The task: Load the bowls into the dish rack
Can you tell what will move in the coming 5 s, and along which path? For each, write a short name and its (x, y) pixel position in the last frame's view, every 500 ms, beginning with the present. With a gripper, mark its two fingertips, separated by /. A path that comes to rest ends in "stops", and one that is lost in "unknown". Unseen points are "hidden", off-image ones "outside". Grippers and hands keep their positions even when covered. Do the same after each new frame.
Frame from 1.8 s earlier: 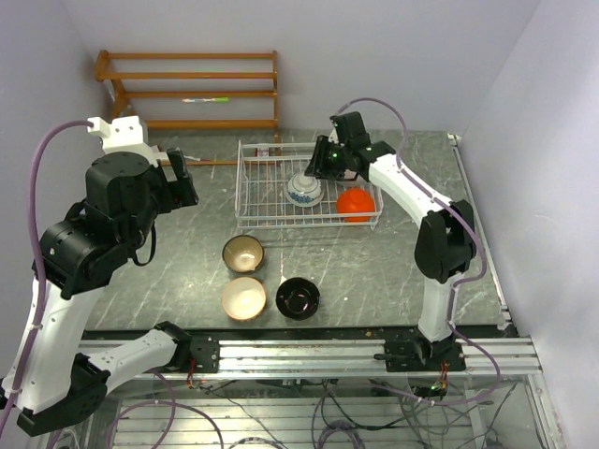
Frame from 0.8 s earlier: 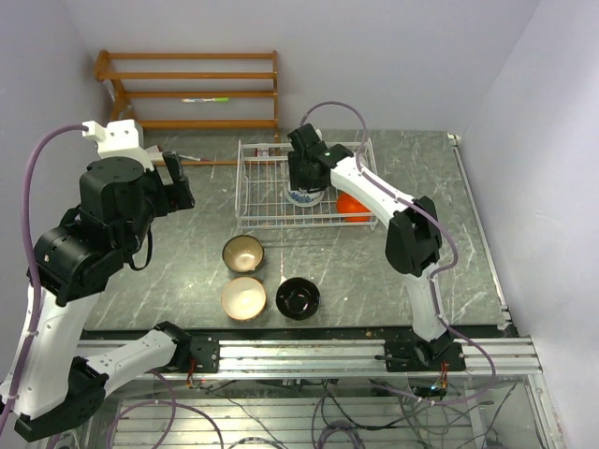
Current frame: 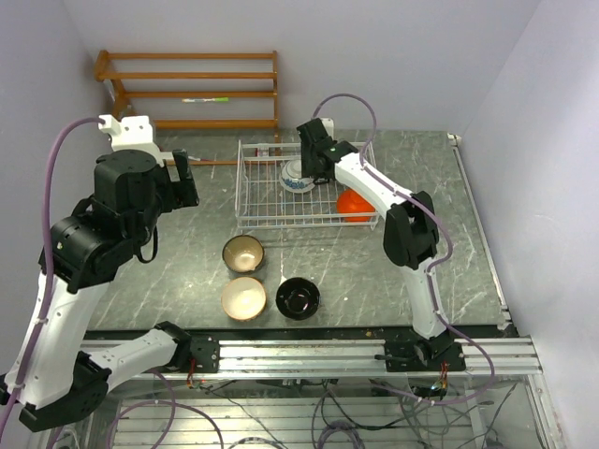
blue and white patterned bowl: (298, 176) (299, 176) (299, 176) (305, 173) (310, 171) (311, 171) hidden hidden (311, 171) stops
robot's left gripper: (143, 182)/(188, 178) (145, 180)/(190, 176) (144, 180)/(189, 176) (145, 180)/(190, 176) (146, 179)/(191, 175) (150, 175)/(195, 172) (155, 164)/(200, 160) (156, 168)/(199, 160) (144, 182)/(186, 172) (140, 189)/(183, 178) (140, 192)/(182, 181)
robot's right gripper: (310, 173)/(325, 172) (270, 158)/(286, 156) (268, 168)/(283, 166) (276, 171)/(292, 169) (286, 164)/(302, 162) (275, 156)/(292, 152) (280, 245)/(296, 231) (281, 322)/(293, 302) (280, 325)/(292, 308) (285, 319)/(292, 309) (285, 310)/(286, 308)

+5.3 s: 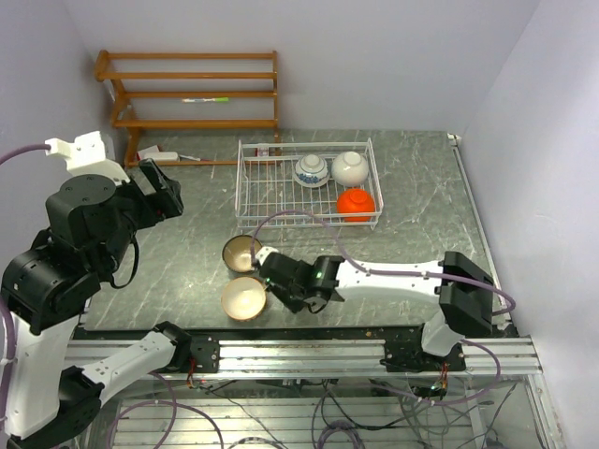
tan bowl with black interior: (296, 292) (284, 231) (273, 191) (263, 193) (264, 199) (271, 200) (278, 200) (284, 205) (288, 206) stops
robot's left gripper: (135, 194)/(177, 183) (135, 191)/(178, 180) (132, 185)/(176, 174) (129, 185)/(174, 175) (124, 188)/(169, 178) (130, 188)/(175, 179) (138, 186)/(183, 177) stops
robot's right gripper: (287, 302)/(289, 300) (271, 239)/(273, 238) (266, 185)/(267, 185) (259, 178)/(259, 179) (262, 185)/(262, 187) (276, 187)/(277, 189) (286, 187)/(288, 190) (303, 192)/(306, 197) (307, 176)/(313, 181) (268, 194)/(290, 190) (282, 200)/(305, 191)

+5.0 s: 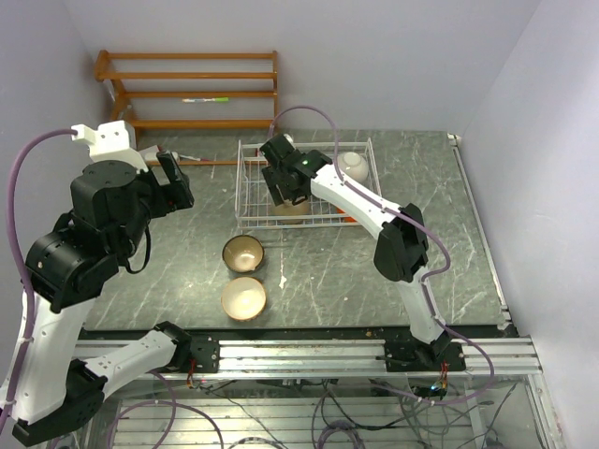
tan bowl with black interior: (291, 206) (298, 201) (299, 201) (299, 201) (302, 202) (309, 205) (314, 207) stops
robot's left gripper: (142, 185)/(186, 177) (145, 184)/(189, 176) (147, 182)/(191, 175) (149, 182)/(193, 174) (152, 179)/(196, 172) (156, 179)/(198, 172) (158, 178)/(201, 171) (129, 161)/(173, 147) (99, 182)/(142, 163) (103, 187)/(147, 170) (105, 188)/(149, 170)
robot's right gripper: (283, 199)/(306, 190) (293, 206)/(316, 197) (286, 180)/(311, 172) (277, 184)/(299, 176) (286, 186)/(308, 179) (305, 193)/(328, 186) (297, 177)/(324, 167) (232, 234)/(252, 213) (216, 272)/(229, 256) (232, 276)/(240, 266) (231, 267)/(232, 265)

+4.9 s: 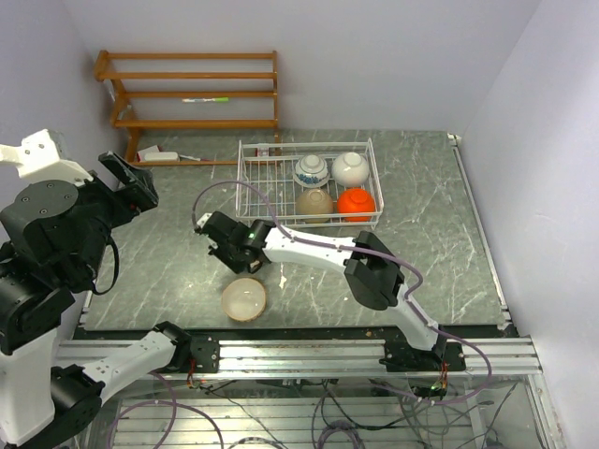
dark brown bowl with patterned rim: (242, 254) (219, 250) (255, 166) (263, 182) (260, 187) (261, 189) (268, 187) (271, 178) (269, 177) stops
robot's left gripper: (105, 188)/(149, 170) (107, 185)/(151, 168) (106, 181)/(151, 164) (102, 180)/(147, 164) (101, 180)/(146, 164) (101, 180)/(147, 164) (108, 178)/(153, 163) (114, 177)/(159, 162) (118, 175)/(163, 161) (118, 172)/(164, 159) (118, 170)/(164, 157)
robot's right gripper: (233, 267)/(235, 266) (205, 262)/(206, 260) (247, 166)/(248, 165) (259, 174)/(260, 175) (258, 174)/(258, 175) (261, 176)/(261, 178) (275, 174)/(276, 178) (287, 173)/(289, 179) (290, 169)/(294, 174) (251, 161)/(269, 157) (258, 196)/(273, 183)

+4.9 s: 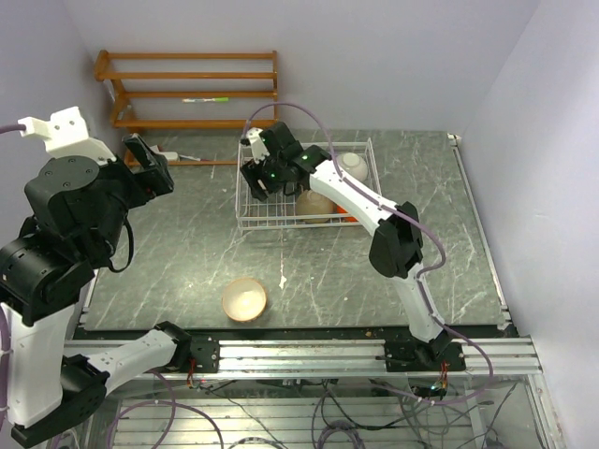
dark brown bowl with patterned rim: (265, 176) hidden hidden hidden (274, 166) (262, 181) (255, 192) (262, 191) (269, 188) (271, 185) (274, 186)
robot's right gripper: (254, 196)/(270, 183) (257, 200)/(269, 186) (257, 195)/(265, 185) (258, 189)/(259, 187) (263, 168)/(264, 168) (249, 166)/(249, 167) (253, 181)/(253, 182) (264, 180)/(265, 182) (277, 178)/(279, 182) (283, 179)/(288, 185) (288, 180)/(294, 185)

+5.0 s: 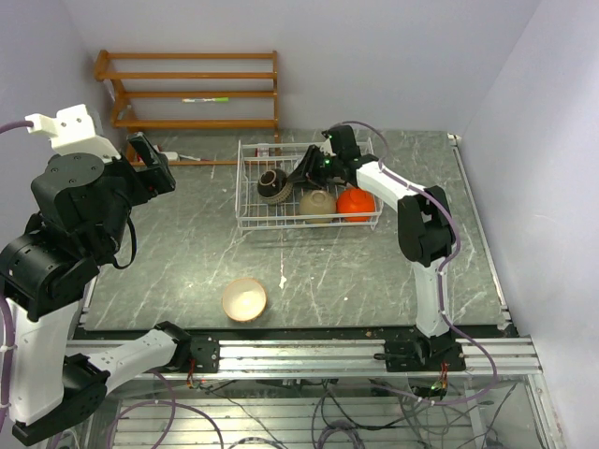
dark brown bowl with patterned rim: (274, 186) (279, 188) (280, 188) (279, 187) (273, 174) stops
robot's left gripper: (118, 168)/(165, 156) (118, 168)/(165, 155) (117, 168)/(163, 156) (114, 168)/(162, 156) (114, 167)/(162, 156) (118, 165)/(166, 155) (124, 157)/(172, 147) (107, 159)/(152, 143) (115, 179)/(156, 161) (118, 185)/(159, 168) (116, 186)/(158, 169)
robot's right gripper: (288, 180)/(295, 185) (289, 178)/(297, 182) (275, 193)/(285, 193) (281, 186)/(293, 184) (276, 181)/(288, 179) (273, 179)/(285, 176) (256, 171)/(275, 164) (231, 287)/(243, 266) (230, 331)/(238, 309) (237, 330)/(241, 319) (233, 320)/(234, 318)

